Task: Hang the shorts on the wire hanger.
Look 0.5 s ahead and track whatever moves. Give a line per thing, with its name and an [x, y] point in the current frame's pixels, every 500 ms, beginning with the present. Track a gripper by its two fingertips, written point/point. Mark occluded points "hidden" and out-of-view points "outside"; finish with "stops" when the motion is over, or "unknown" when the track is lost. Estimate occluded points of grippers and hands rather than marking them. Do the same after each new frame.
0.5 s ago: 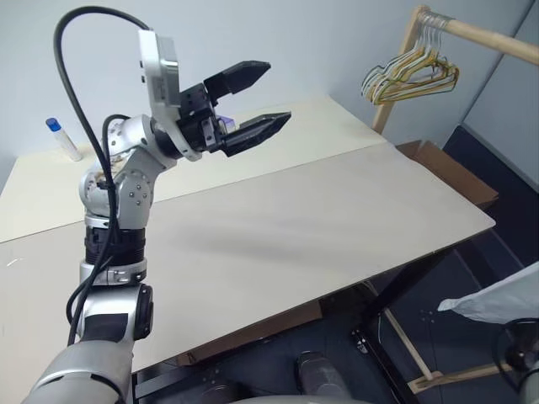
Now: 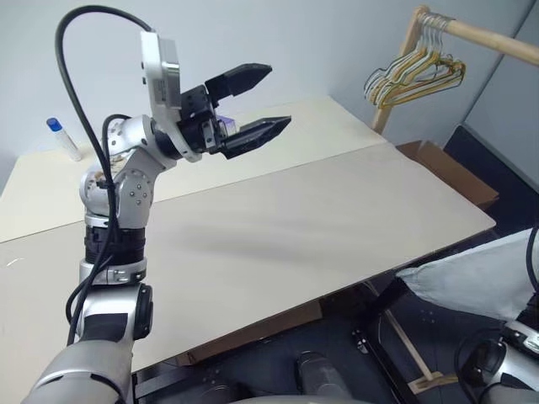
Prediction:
white shorts: [487, 276] [499, 267]
left gripper: [272, 68]/[291, 119] [258, 71]/[279, 122]

